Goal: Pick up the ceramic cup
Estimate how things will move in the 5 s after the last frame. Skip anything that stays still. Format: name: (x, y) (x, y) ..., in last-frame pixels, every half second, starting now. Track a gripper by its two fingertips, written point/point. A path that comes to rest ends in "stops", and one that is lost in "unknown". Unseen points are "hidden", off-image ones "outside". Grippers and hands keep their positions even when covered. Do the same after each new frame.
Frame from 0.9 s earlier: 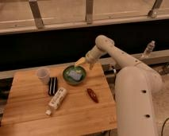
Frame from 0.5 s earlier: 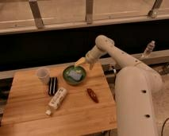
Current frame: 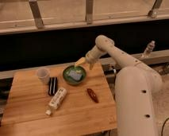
robot's right gripper: (76, 67)/(88, 69) (76, 67)/(88, 69) (76, 67)/(88, 69) (76, 67)/(88, 69) (68, 68)/(81, 68) (53, 71)/(68, 69) (55, 73)/(69, 71) (52, 72)/(67, 69) (48, 67)/(63, 64) (49, 70)/(63, 66) (46, 73)/(60, 70)

